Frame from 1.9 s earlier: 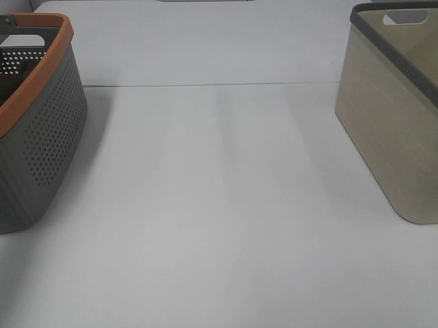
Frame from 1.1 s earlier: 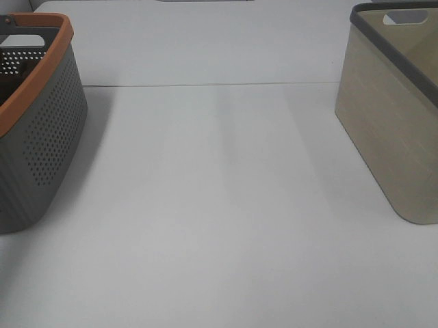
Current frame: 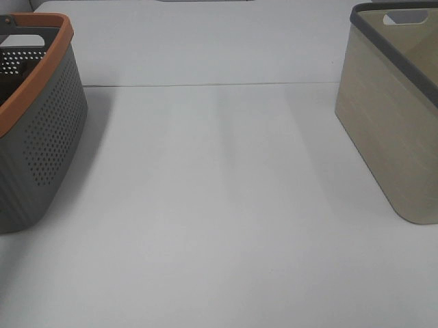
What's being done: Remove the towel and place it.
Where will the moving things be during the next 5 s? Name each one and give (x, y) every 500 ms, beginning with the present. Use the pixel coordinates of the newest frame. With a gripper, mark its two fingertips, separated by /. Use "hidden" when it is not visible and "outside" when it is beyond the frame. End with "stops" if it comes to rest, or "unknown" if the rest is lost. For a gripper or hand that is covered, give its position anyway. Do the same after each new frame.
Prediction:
brown towel: (8, 86) (8, 80) (9, 71) (37, 41) (103, 20) (172, 33) (196, 38) (204, 37) (211, 38) (254, 45) (242, 42)
right gripper: outside outside outside outside outside outside outside outside (264, 70)/(310, 29) (236, 55)/(277, 19) (228, 52)/(268, 16)

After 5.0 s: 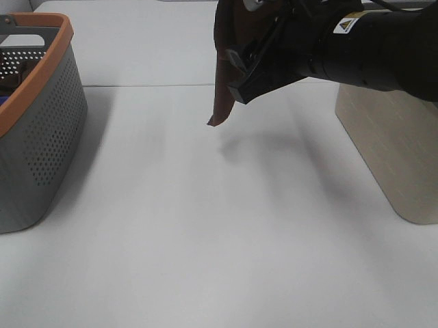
brown towel: (242, 42) (243, 43) (244, 43) (245, 44) (243, 45) (238, 46) (218, 51) (224, 57) (214, 56) (193, 63) (172, 70)
right gripper: (228, 52)/(268, 16) (227, 51)/(265, 16) (226, 49)/(263, 15) (227, 47)/(260, 16) (242, 37)/(252, 27) (259, 28)/(263, 23) (280, 7)/(284, 3) outside outside outside outside

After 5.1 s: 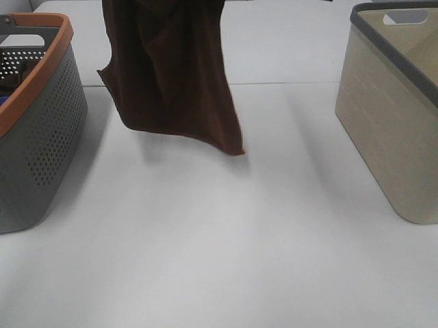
brown towel: (170, 71) (158, 88) (209, 65) (220, 52) (222, 44) (218, 63) (213, 99) (220, 131) (226, 149) (232, 155) (236, 165)
left gripper: outside outside outside outside outside outside (105, 82)/(111, 82) (110, 126)/(116, 127) (113, 159)/(119, 160) (117, 177)/(122, 178) (117, 193)/(123, 194)
right gripper: outside (204, 94)/(208, 98) (268, 25)/(273, 26) outside outside (309, 38)/(315, 38) (312, 78)/(317, 78) (318, 136)/(323, 136) (321, 173)/(327, 174) (324, 187)/(330, 187) (320, 199)/(346, 192)

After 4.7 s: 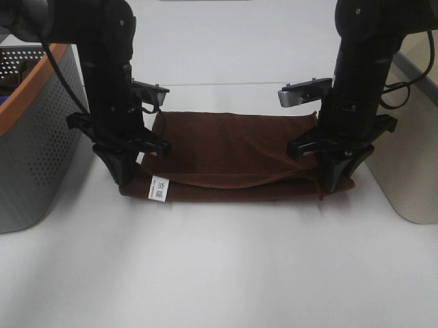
brown towel: (234, 158) (238, 171) (239, 176) stops
left gripper: (119, 185)/(125, 186) (113, 198)/(121, 201) (78, 186)/(126, 213) outside outside outside outside outside outside outside outside
right gripper: (326, 191)/(331, 191) (316, 206)/(357, 192) (316, 206)/(357, 192) outside outside outside outside outside outside outside outside

